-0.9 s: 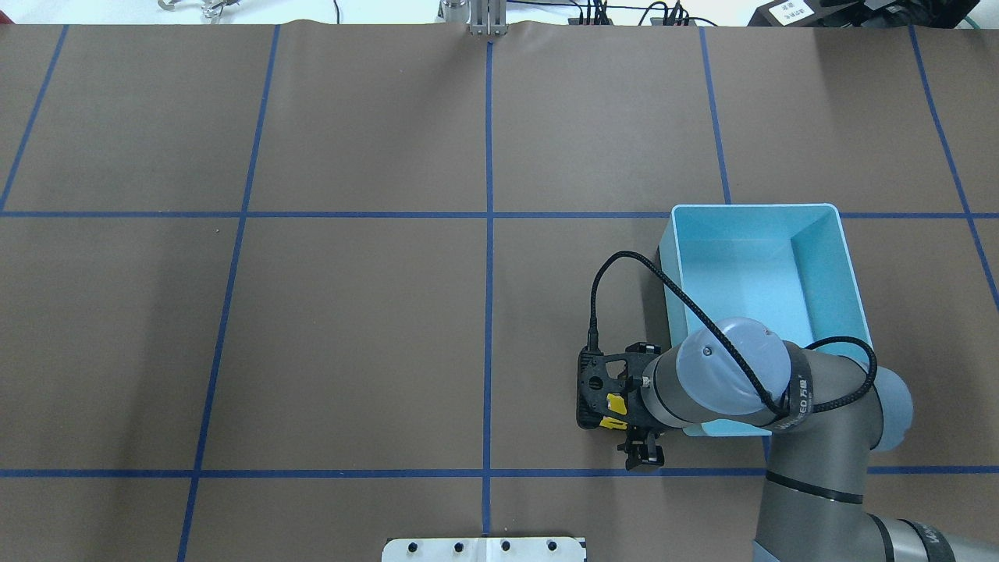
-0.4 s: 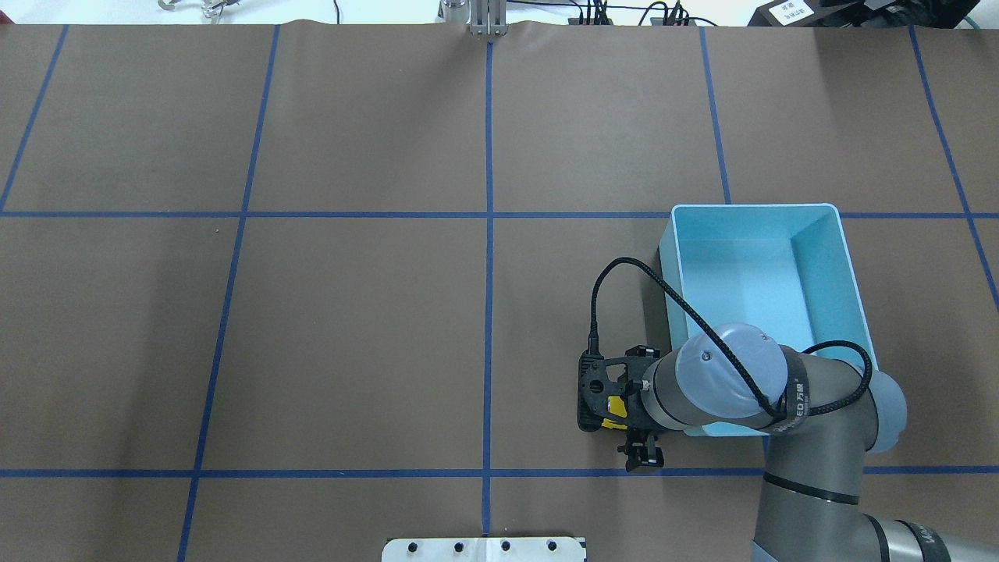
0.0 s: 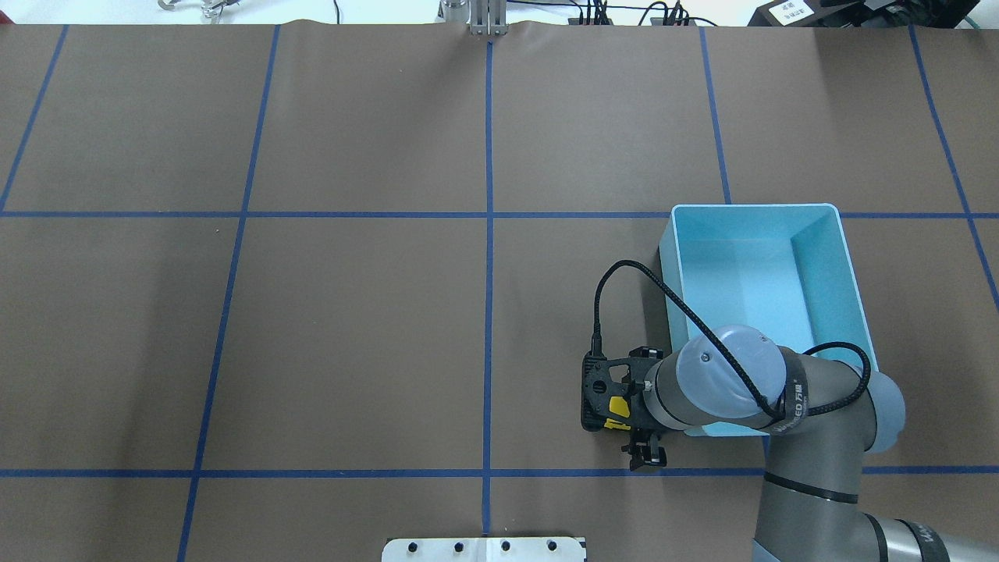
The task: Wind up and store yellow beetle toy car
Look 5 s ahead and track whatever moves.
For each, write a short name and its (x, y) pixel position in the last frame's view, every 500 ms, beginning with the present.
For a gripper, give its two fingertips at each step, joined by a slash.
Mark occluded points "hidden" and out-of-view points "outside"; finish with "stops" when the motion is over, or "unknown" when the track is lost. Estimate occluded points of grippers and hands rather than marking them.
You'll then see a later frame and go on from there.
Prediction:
yellow beetle toy car: (631, 414) (631, 414) (631, 403) (639, 383) (696, 323) (782, 326) (778, 328) (761, 336) (749, 347) stops
robot's right gripper: (625, 447)/(625, 385) (624, 447)/(623, 387) (619, 429)/(619, 398) (614, 401)/(615, 368) (693, 343)/(689, 307) (800, 343)/(789, 309) (779, 336)/(770, 307) (755, 355)/(747, 327) (751, 367)/(740, 326) (764, 351)/(752, 288) (890, 232)/(922, 181)

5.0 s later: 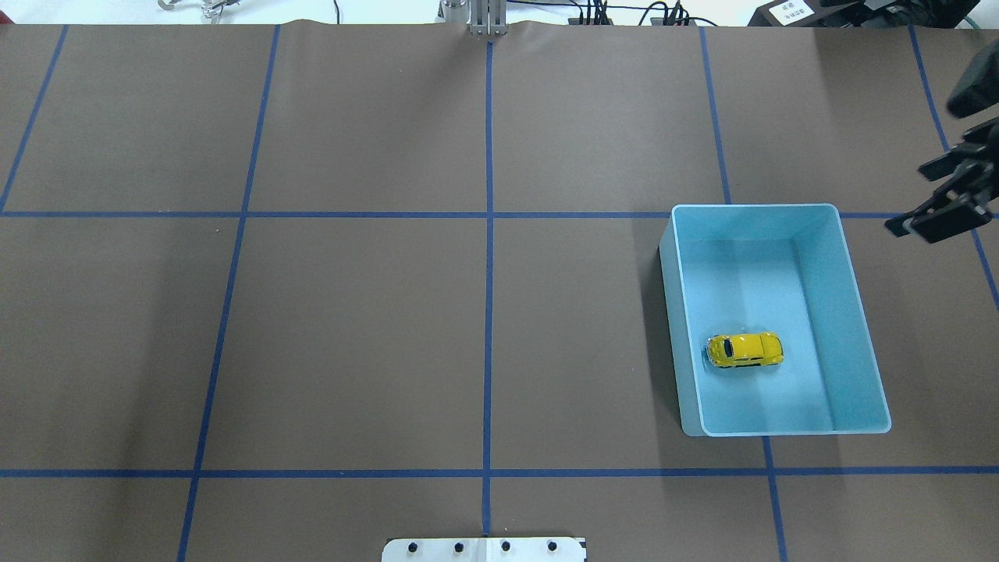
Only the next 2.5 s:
robot's right gripper: (885, 236)/(915, 184) outside outside outside stops

